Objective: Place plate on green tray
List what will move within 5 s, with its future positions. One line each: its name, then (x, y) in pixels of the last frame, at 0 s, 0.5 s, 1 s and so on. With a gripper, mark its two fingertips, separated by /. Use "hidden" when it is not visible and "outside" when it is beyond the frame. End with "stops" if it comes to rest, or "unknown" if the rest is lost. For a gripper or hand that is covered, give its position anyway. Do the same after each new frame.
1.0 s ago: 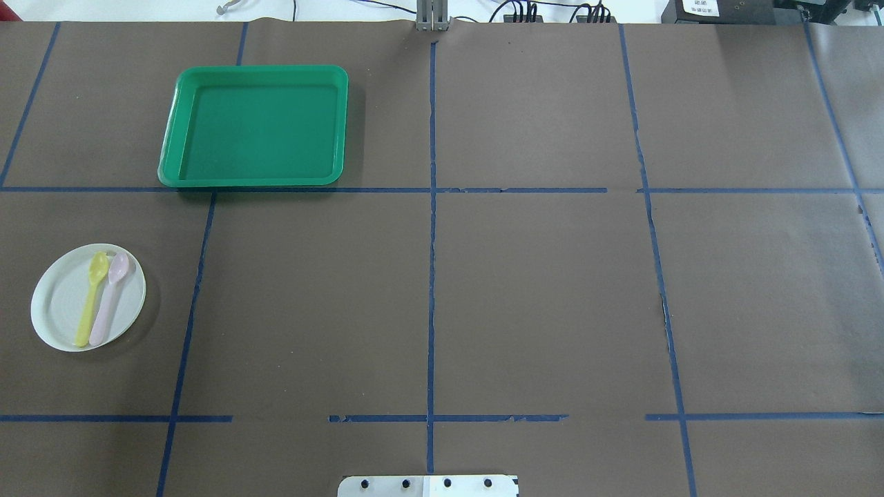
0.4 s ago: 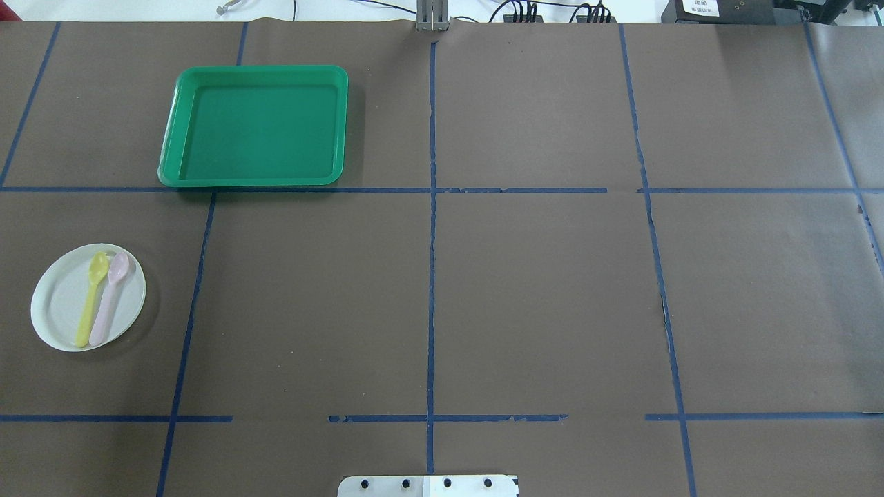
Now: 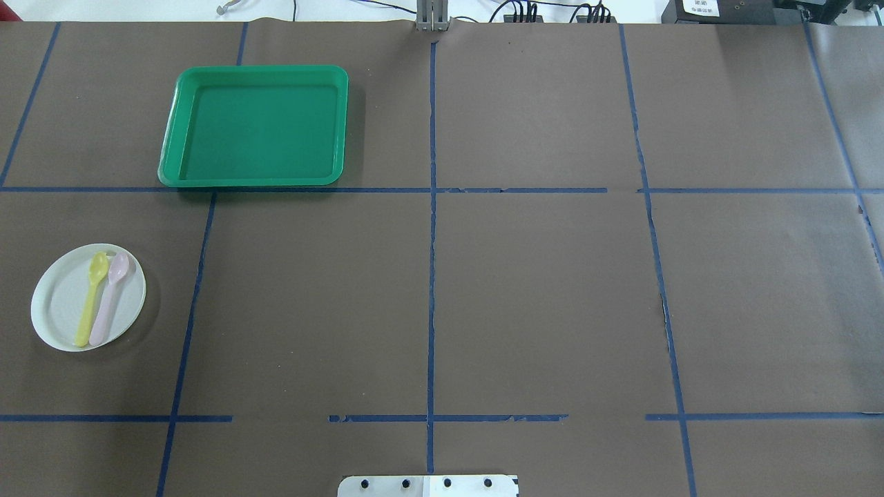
white plate: (88, 297) (88, 297) (88, 297) (91, 298) (101, 296) (139, 242) (198, 180) (258, 126) (265, 134) stops
yellow plastic spoon: (91, 295) (91, 295) (91, 295) (94, 296) (102, 292) (141, 238) (200, 176) (259, 123) (267, 131) stops
pink plastic spoon: (110, 295) (110, 295) (110, 295) (113, 297) (122, 292) (161, 237) (218, 175) (276, 121) (283, 130) stops
black robot gripper: outside outside (58, 277)/(48, 283) (59, 280)/(51, 285) (62, 286)/(55, 289) (96, 233)/(89, 237) (154, 172)/(147, 175) (214, 119)/(208, 122) (225, 110)/(192, 117) (141, 100)/(88, 110) outside

